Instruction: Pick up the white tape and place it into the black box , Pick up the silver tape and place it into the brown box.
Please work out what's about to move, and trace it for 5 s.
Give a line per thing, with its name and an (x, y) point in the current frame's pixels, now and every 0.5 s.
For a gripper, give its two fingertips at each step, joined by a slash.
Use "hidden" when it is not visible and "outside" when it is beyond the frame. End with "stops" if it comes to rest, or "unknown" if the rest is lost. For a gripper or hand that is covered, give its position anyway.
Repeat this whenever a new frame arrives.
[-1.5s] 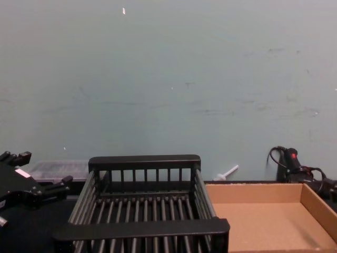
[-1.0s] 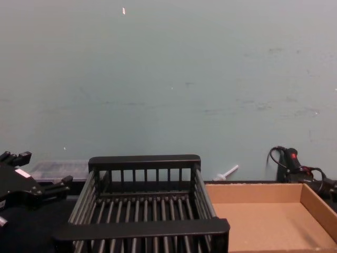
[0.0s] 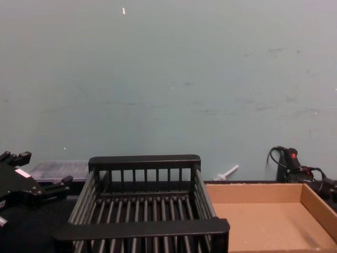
robot's right gripper: (327, 178)/outside (322, 177)/outside (316, 189)/outside (313, 224)/outside outside outside outside outside outside outside outside

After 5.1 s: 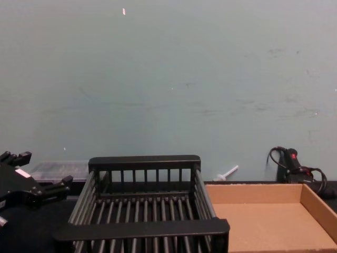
white tape roll: hidden hidden hidden (317, 223) (288, 184) (248, 165) (205, 155) (168, 170) (169, 191) (171, 211) (172, 223)
robot's right gripper: outside outside outside outside (305, 160)/(309, 158) (263, 141)/(266, 139) (218, 133)/(221, 131) (181, 147)/(184, 145) (176, 159)/(179, 156) (172, 160)/(181, 153) (163, 165)/(188, 147)

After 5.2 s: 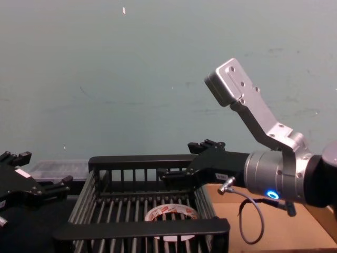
robot's right gripper: (161, 167)/(190, 145) (161, 166)/(191, 144) (185, 156)/(215, 134) (224, 167)/(256, 144) (251, 216)/(284, 190) outside/(275, 245) outside outside outside outside outside

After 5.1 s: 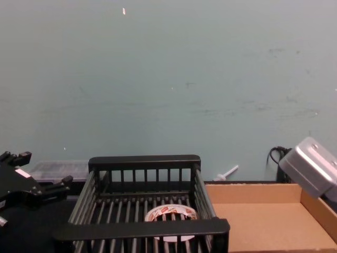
silver tape roll: hidden hidden hidden (305, 252) (302, 213) (284, 185) (267, 190) (264, 198) (266, 212) stops
robot's right gripper: outside outside outside (309, 241)/(314, 236) (310, 197)/(316, 194) (294, 167)/(300, 164) (272, 173)/(278, 170) (270, 179)/(276, 176) (263, 181)/(279, 173) (255, 185)/(287, 170) (255, 183)/(289, 168)

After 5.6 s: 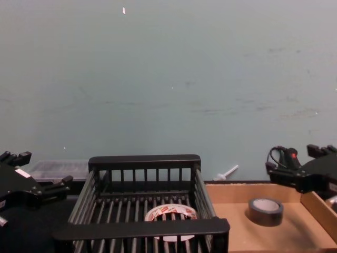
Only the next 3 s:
robot's right gripper: (270, 162)/(308, 148) (275, 175)/(315, 159) stops

